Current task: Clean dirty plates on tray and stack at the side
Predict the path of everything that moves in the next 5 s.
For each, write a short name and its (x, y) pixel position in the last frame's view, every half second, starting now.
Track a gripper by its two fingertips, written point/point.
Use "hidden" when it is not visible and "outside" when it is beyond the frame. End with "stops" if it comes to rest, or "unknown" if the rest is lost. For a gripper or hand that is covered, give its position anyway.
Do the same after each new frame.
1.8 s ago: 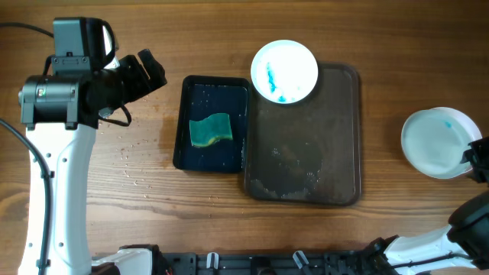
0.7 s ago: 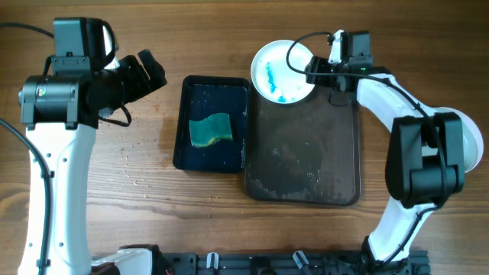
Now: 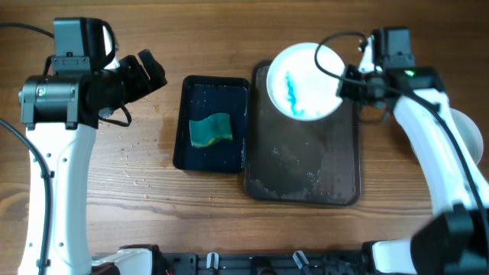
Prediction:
white plate with blue smear: (306, 82) (291, 137) (288, 148) (288, 148) (288, 143) (288, 139) (289, 138) (290, 138) (287, 140) (283, 150) (294, 150)
green and yellow sponge: (211, 130) (211, 130) (211, 130) (213, 132) (228, 121) (262, 127) (281, 134) (291, 132) (293, 129) (269, 143) (280, 149)
robot's left gripper: (123, 92)/(161, 71) (129, 92)/(166, 71) (186, 116)/(210, 109) (213, 130)/(214, 130) (208, 115)/(208, 115) (276, 116)/(277, 116) (265, 128)/(265, 128) (312, 127)/(312, 127) (290, 126)/(290, 126) (258, 141)/(258, 141) (275, 147)/(275, 147)
robot's right gripper: (345, 92)/(345, 92) (318, 154)/(325, 159) (327, 137)/(335, 138) (332, 140)/(346, 142) (320, 143)/(321, 143) (320, 145)/(321, 145) (320, 146)/(320, 146) (321, 148)/(321, 148) (319, 147)/(319, 147) (316, 148)/(316, 148) (328, 147)/(328, 148)

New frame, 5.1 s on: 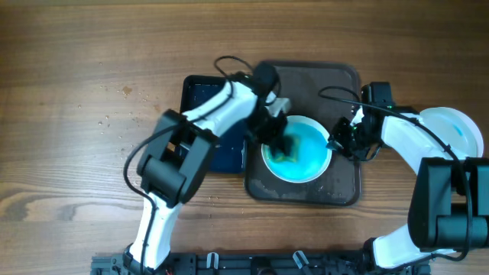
white plate with blue smear: (296, 149) (300, 139) (291, 134) (290, 129) (283, 139) (286, 141) (289, 143) (287, 139) (261, 112) (236, 85) (237, 86)
green and yellow sponge: (284, 149) (307, 157) (274, 141) (296, 123) (298, 126) (266, 130) (233, 134) (207, 137) stops
robot's left gripper: (283, 147)/(283, 147) (302, 158)/(302, 158) (265, 138)/(265, 138) (295, 118)/(298, 118) (291, 124)/(292, 124) (253, 120)/(253, 120) (206, 120)/(206, 120) (168, 114)/(204, 103) (146, 103)/(183, 88) stops
robot's right gripper: (330, 147)/(331, 147) (332, 148)/(332, 148) (324, 148)/(324, 148) (321, 138)/(322, 138) (316, 139)/(316, 139) (314, 144)/(315, 144) (314, 141)/(315, 141) (329, 134)/(329, 134) (278, 86)/(278, 86) (268, 82)/(268, 82) (258, 80)/(258, 80)

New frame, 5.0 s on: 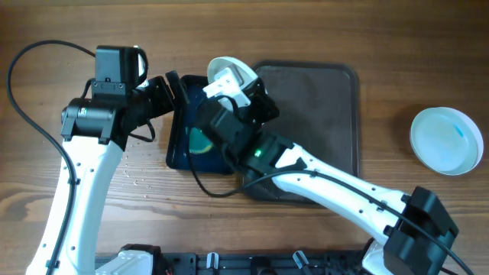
white plate with blue smear: (237, 86) (235, 84) (258, 89) (362, 128) (442, 169) (435, 189) (436, 185) (441, 168) (447, 151) (451, 137) (451, 137)
robot's right gripper: (258, 80)/(258, 80) (254, 77)/(255, 77) (296, 80)/(297, 80) (480, 148)/(480, 149) (462, 156)/(469, 172) (435, 161)/(435, 162) (439, 157)/(440, 157) (421, 114)/(424, 118) (396, 168)/(396, 168) (405, 133)/(409, 137) (316, 125)/(339, 113)

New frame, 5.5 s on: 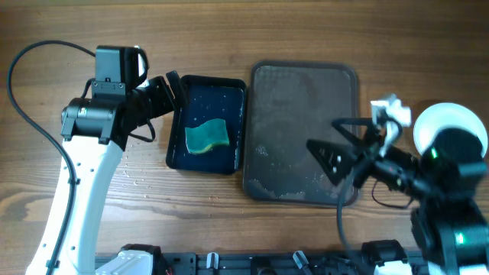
robot's left gripper: (147, 103)/(184, 88) (147, 103)/(184, 88) (147, 103)/(184, 88) (147, 103)/(184, 88) (148, 112)/(186, 98) (131, 112)/(175, 117) (144, 142)/(183, 148) (147, 145)/(184, 150) stops
robot's right gripper: (310, 142)/(334, 120) (360, 142)/(408, 134) (352, 137)/(395, 135) (347, 141)/(389, 139) stops

